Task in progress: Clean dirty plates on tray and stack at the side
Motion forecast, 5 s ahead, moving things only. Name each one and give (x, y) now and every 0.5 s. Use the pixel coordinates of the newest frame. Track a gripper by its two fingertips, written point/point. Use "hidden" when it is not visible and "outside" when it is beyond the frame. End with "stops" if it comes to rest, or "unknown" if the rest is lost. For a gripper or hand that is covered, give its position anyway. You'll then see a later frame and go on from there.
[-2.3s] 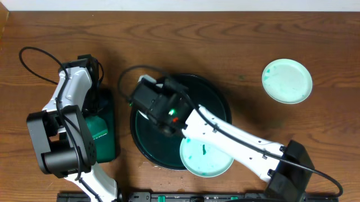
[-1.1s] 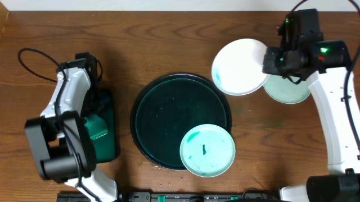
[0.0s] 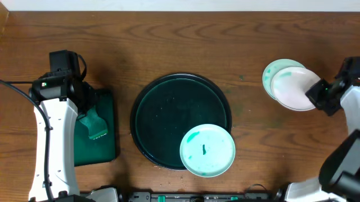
white plate: (296, 89) (294, 86) (293, 86) (292, 84) (293, 78) (291, 78) (284, 81) stops
robot's left gripper: (70, 116)/(89, 100) (70, 116)/(89, 100) (70, 118)/(89, 102) (70, 118)/(89, 102) (70, 119)/(90, 103) (70, 119)/(90, 103) (70, 119)/(90, 103) (68, 121)/(91, 102) (73, 118)/(87, 107) (79, 129)/(95, 117) (79, 127)/(93, 115)
robot's right gripper: (313, 100)/(313, 100) (296, 89)/(297, 90) (287, 89)/(287, 89) (285, 86)/(285, 87) (275, 87)/(276, 87) (271, 86)/(271, 86) (261, 87)/(261, 87) (280, 54)/(289, 56) (272, 78)/(287, 82) (251, 108)/(265, 110) (233, 124)/(247, 124)

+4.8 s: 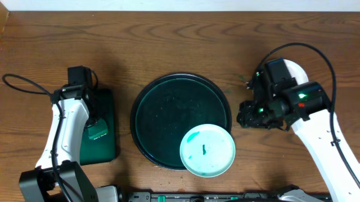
mint plate with green smears: (207, 150) (207, 150) (207, 150) (207, 150) (207, 150) (207, 150) (207, 150) (205, 150) (202, 146) (193, 134) (192, 133)
robot's left gripper: (81, 126)/(97, 113) (82, 127)/(95, 115) (92, 127)/(99, 120) (87, 121)/(95, 114) (86, 122)/(95, 114) (93, 123)/(94, 122) (86, 115)/(87, 114) (85, 115)/(86, 114) (85, 115)/(86, 114) (87, 119)/(88, 118) (90, 124)/(91, 123)
robot's right gripper: (238, 119)/(252, 120) (231, 124)/(246, 124) (232, 124)/(246, 125) (231, 124)/(246, 125) (230, 124)/(247, 125) (232, 125)/(246, 125) (247, 141)/(258, 144) (230, 151)/(244, 156) (229, 153)/(229, 153) (217, 131)/(217, 131) (214, 130)/(217, 131)

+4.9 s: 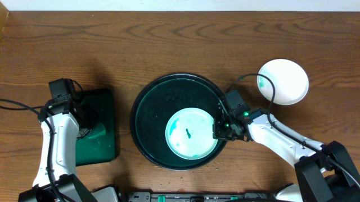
green sponge: (92, 124) (93, 125) (93, 126) (106, 118) (152, 116) (184, 127) (198, 130) (192, 127) (186, 125) (189, 128) (181, 134)
robot's left gripper: (89, 124)/(90, 123) (90, 125)/(91, 124) (90, 125)/(91, 124) (91, 118)/(92, 117) (153, 117)/(154, 116) (185, 130)/(186, 130) (203, 132)/(205, 131) (178, 134)/(179, 134) (181, 128)/(182, 128) (194, 130)/(195, 130) (181, 138)/(183, 137)

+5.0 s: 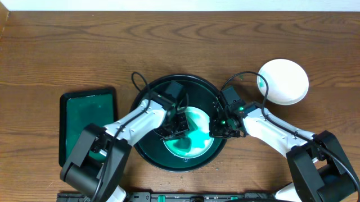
mint plate with green smears: (188, 132) (188, 132) (188, 132) (188, 132) (188, 134) (189, 136) (190, 138) (188, 122) (193, 113) (196, 98) (204, 82)
green sponge: (181, 134) (177, 126) (164, 118) (120, 110) (93, 113) (93, 119) stops
robot's left gripper: (181, 138)/(183, 137) (176, 128)/(177, 128) (162, 118)/(163, 118) (108, 108)/(110, 107) (87, 113)/(88, 112) (91, 120)/(93, 119) (90, 120)/(94, 116) (85, 126)/(100, 113) stops
robot's right gripper: (212, 133)/(212, 133) (212, 133)/(212, 133) (212, 133)/(212, 133) (212, 133)/(212, 133) (212, 134)/(212, 134) (212, 136)/(212, 136) (214, 133)/(214, 133) (213, 116)/(213, 116) (210, 101)/(210, 101) (207, 85)/(207, 85) (203, 65)/(203, 65)

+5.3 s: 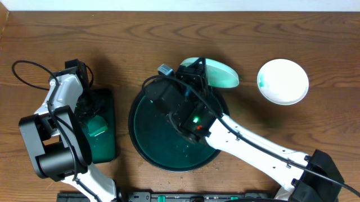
mint plate with green smears: (209, 72) (205, 74) (193, 84) (177, 91) (213, 90) (249, 89) (285, 88) (284, 87) (283, 86) (282, 83) (282, 81)
robot's right gripper: (202, 59)/(202, 59) (198, 61)/(198, 61) (192, 73)/(192, 73) (194, 75)/(194, 75) (220, 75)/(220, 75) (289, 75)/(289, 75) (306, 101)/(306, 101) (304, 101)/(307, 106) (303, 93)/(305, 95) (296, 96)/(296, 96) (290, 91)/(290, 91)

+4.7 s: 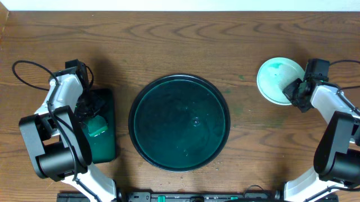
robot's left gripper: (85, 126)/(100, 114) (91, 122)/(94, 119) (81, 122)/(93, 112) (71, 121)/(87, 107) (58, 120)/(76, 103) (55, 153)/(83, 135) (69, 159)/(100, 149) (79, 154)/(112, 154) (79, 154)/(112, 154) (79, 154)/(112, 154) (78, 157)/(110, 156)
robot's right gripper: (292, 97)/(292, 97) (294, 84)/(294, 84) (303, 79)/(308, 83) (280, 77)/(297, 83) (251, 75)/(283, 66) (258, 73)/(296, 60) (264, 77)/(303, 66) (265, 89)/(302, 78) (265, 95)/(301, 83) (265, 98)/(301, 86) (265, 98)/(301, 86)

